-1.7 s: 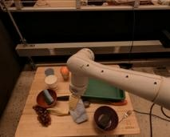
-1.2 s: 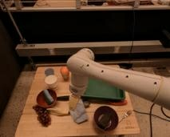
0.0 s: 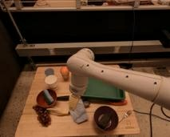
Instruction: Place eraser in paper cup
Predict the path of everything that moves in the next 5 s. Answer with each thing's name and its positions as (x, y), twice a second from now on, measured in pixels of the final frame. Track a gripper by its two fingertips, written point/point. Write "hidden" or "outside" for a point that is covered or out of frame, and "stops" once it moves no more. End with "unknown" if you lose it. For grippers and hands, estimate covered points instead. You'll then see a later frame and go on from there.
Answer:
robot's right gripper: (81, 95)/(73, 110) (81, 95)/(73, 110) (81, 95)/(73, 110) (93, 91)/(81, 104) (104, 91)/(89, 100) (105, 91)/(89, 100) (109, 100)/(93, 105) (115, 107)/(99, 109) (116, 113)/(99, 113) (116, 117)/(98, 117) (115, 119)/(98, 118)

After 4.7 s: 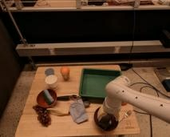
dark eraser: (105, 121) (105, 121) (105, 122) (105, 122) (104, 122) (106, 121) (111, 109) (95, 99) (78, 89) (72, 77) (66, 76)
robot's right gripper: (115, 118)/(98, 117) (114, 120)/(97, 118) (113, 121)/(96, 120) (112, 122)/(96, 120) (107, 122)/(98, 121) (105, 119)/(104, 119) (108, 108)/(107, 108) (96, 97)/(95, 98) (76, 88)/(75, 89) (69, 76)/(68, 77) (63, 75)/(62, 75)

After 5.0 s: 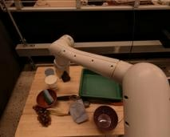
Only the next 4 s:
dark eraser: (66, 76) (62, 77) (58, 78) (55, 78) (54, 78) (53, 78) (52, 78) (51, 79) (51, 79)
robot's right gripper: (63, 75)/(62, 75) (60, 79)/(59, 80) (60, 77)/(59, 78) (51, 77)/(50, 78) (49, 78)/(48, 79) (51, 76)/(47, 81) (53, 71)/(44, 84) stops

